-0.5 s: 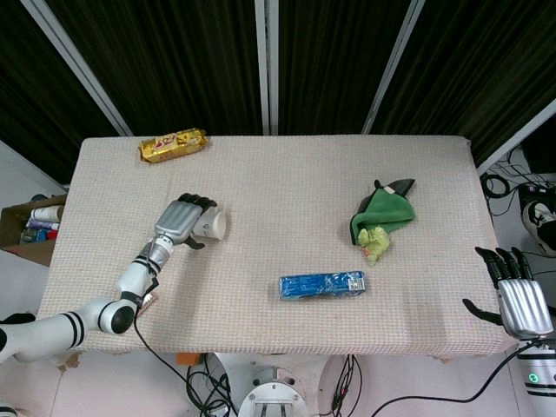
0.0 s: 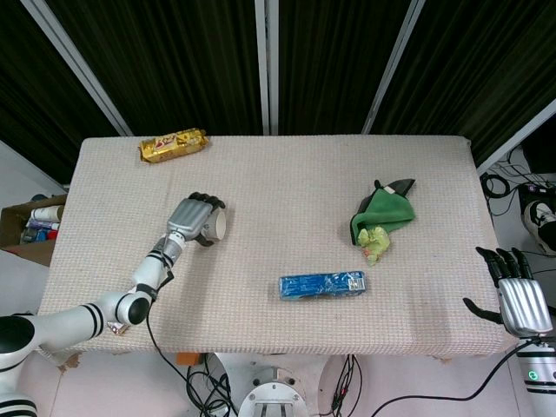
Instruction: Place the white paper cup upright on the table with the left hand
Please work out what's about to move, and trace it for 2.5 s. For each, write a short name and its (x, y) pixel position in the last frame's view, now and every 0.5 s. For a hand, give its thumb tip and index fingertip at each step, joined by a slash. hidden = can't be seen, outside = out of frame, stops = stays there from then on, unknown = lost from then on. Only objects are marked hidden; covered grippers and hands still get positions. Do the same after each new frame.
white paper cup: (210, 223) (213, 220) (202, 221) (189, 226) stops
left robot hand: (213, 243)/(224, 207) (222, 227)/(218, 206) (212, 229)/(204, 204) (197, 237)/(195, 201) (181, 237)/(183, 189) (164, 233)/(165, 182)
right robot hand: (464, 300)/(477, 248) (467, 301)/(480, 251) (463, 300)/(477, 250) (464, 302)/(478, 251) (469, 302)/(484, 251) (477, 301)/(494, 250)

